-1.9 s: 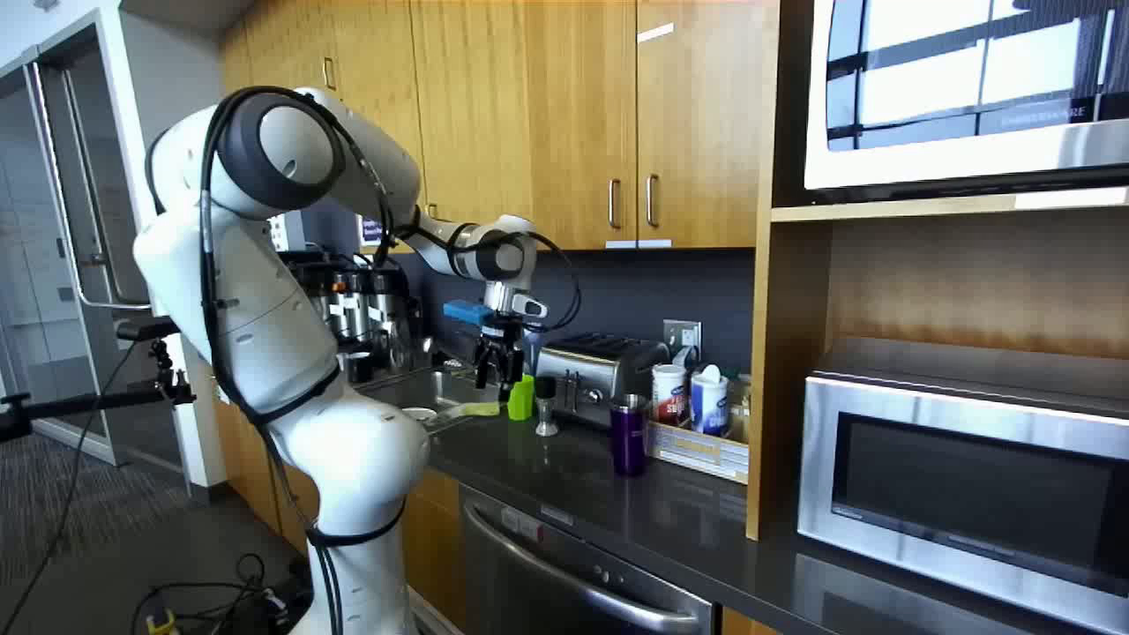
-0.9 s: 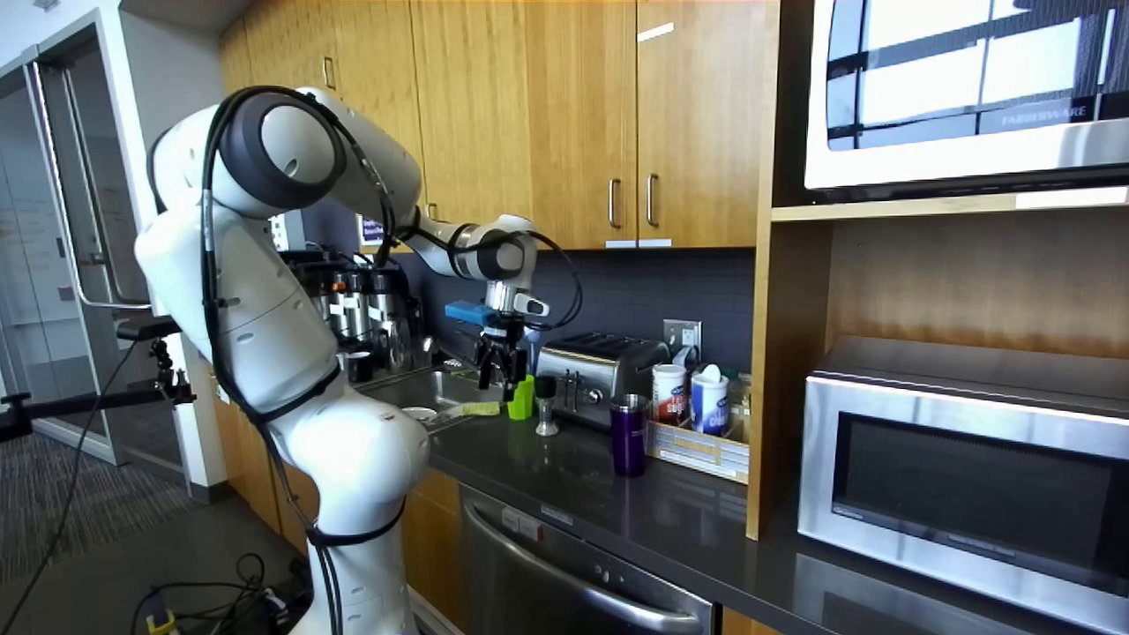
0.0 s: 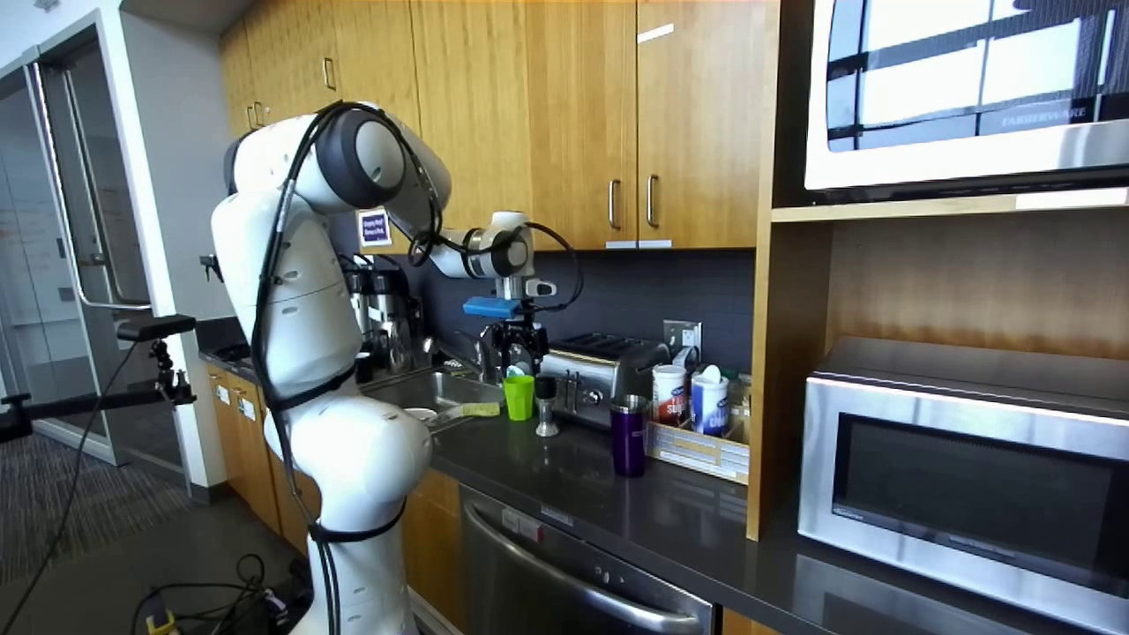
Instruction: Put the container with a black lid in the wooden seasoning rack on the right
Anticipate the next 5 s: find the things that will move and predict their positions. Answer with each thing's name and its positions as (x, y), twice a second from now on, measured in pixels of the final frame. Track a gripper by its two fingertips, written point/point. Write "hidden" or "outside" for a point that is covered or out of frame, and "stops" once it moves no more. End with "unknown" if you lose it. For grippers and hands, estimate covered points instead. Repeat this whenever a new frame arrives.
gripper: (536, 372)/(508, 366) (552, 366)/(524, 361) (561, 365)/(535, 359) (572, 374)/(547, 370) (567, 377)/(543, 373) (560, 379)/(536, 373) (558, 384)/(535, 377) stops

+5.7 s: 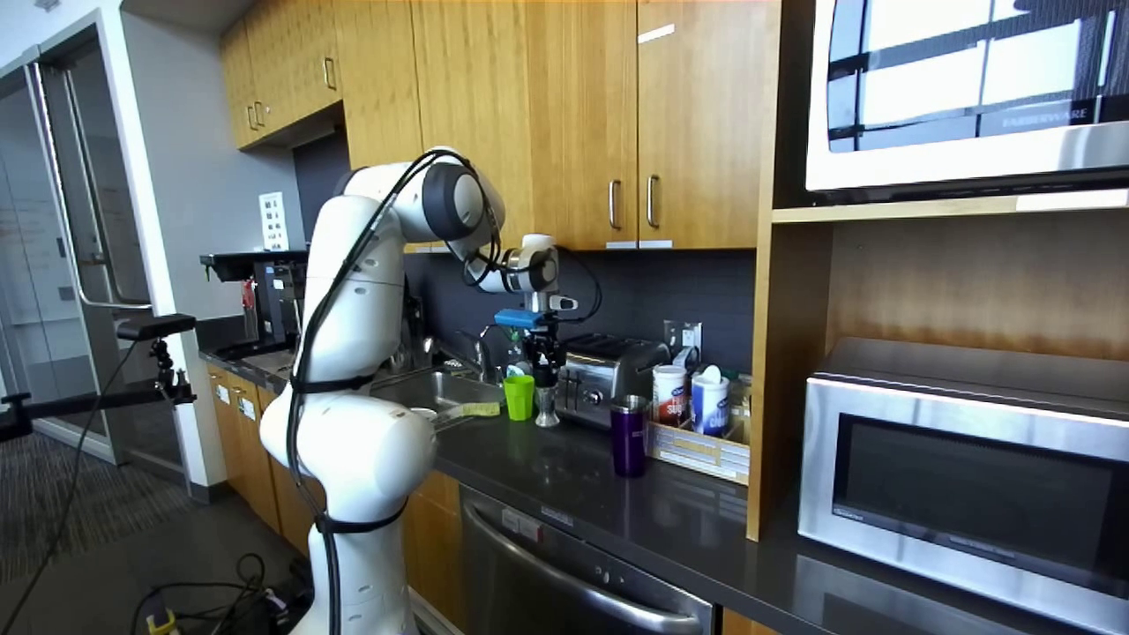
clear shaker with black lid: (545, 397) (542, 394) (542, 389) (545, 387) (550, 388) (556, 390) (569, 389) (582, 388) (594, 388) (606, 390) (614, 391)
gripper: (553, 380)/(537, 376) (550, 378)/(534, 374) (550, 371)/(533, 367) (549, 371)/(533, 367) (552, 372)/(536, 368) (560, 371)/(546, 366) (573, 367)/(560, 361) (583, 365)/(574, 359) (592, 367)/(586, 360) (601, 369)/(598, 362) (609, 370)/(605, 363)

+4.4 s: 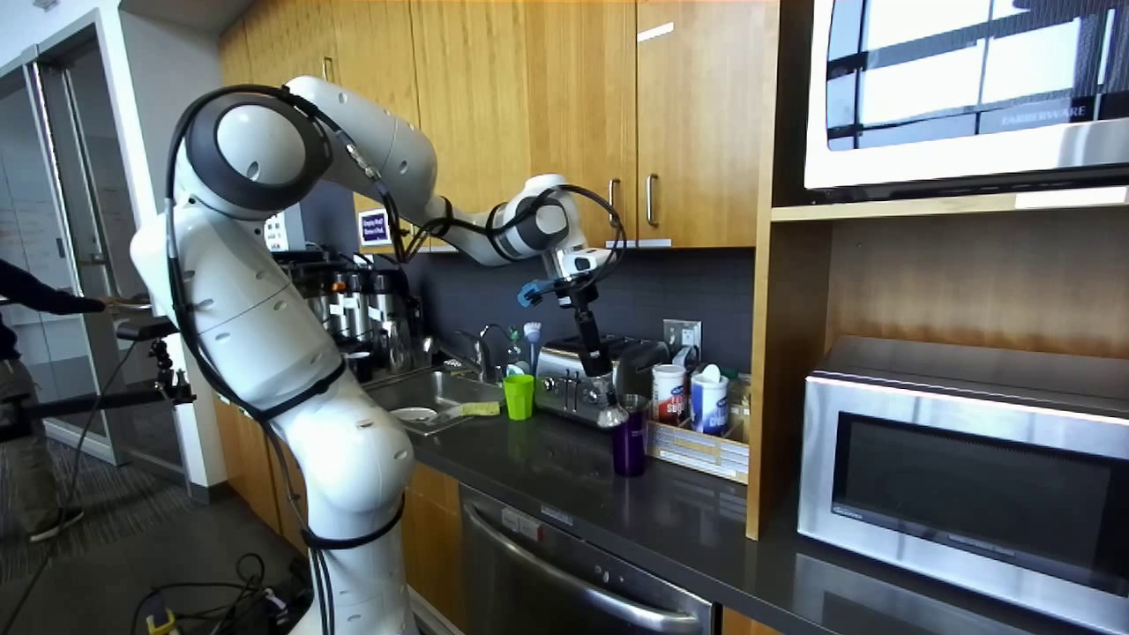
clear shaker with black lid: (605, 390) (611, 391) (624, 390) (641, 389) (658, 389) (675, 388) (685, 392) (696, 395) (707, 395) (713, 391) (714, 390)
gripper: (599, 369)/(596, 362) (606, 370)/(603, 363) (621, 368)/(615, 362) (637, 364)/(631, 358) (653, 366)/(648, 359) (668, 366)/(664, 358) (679, 369)/(676, 360) (687, 374)/(686, 365) (697, 373)/(697, 363) stops

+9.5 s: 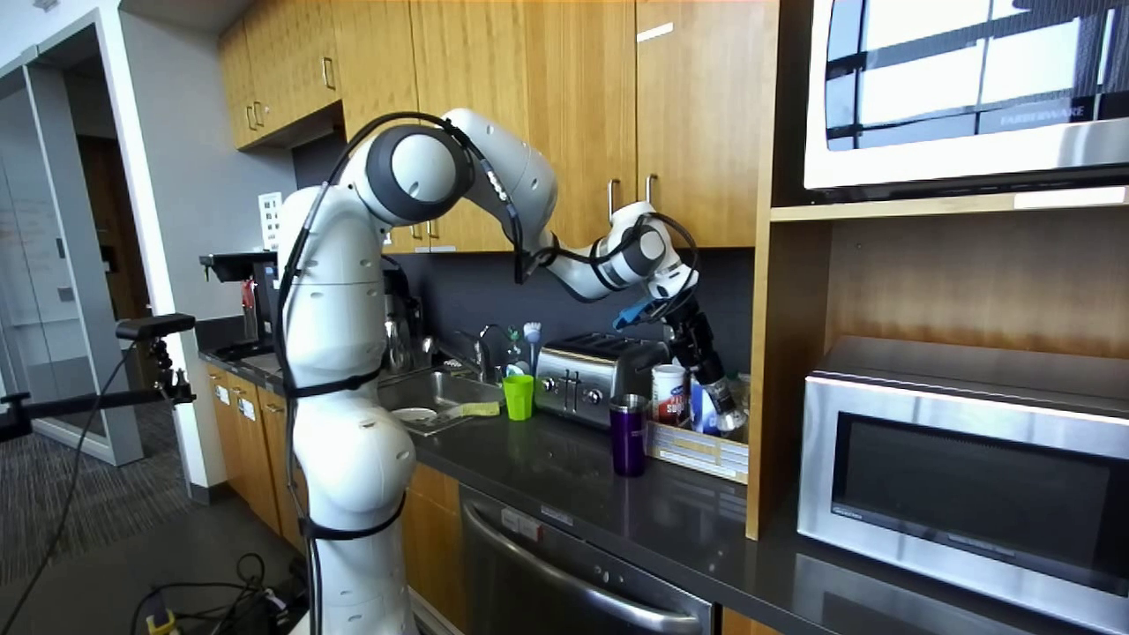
clear shaker with black lid: (720, 397) (730, 401) (740, 404) (743, 409) (740, 415) (744, 422) stops
gripper: (705, 378)/(713, 365) (716, 380)/(723, 366) (727, 388)/(735, 374) (728, 396)/(736, 382) (727, 402)/(734, 388) (732, 411)/(740, 397) (734, 416)/(741, 402) (738, 401)/(748, 381) (744, 389)/(754, 368) (741, 383)/(751, 365) (734, 405)/(738, 390)

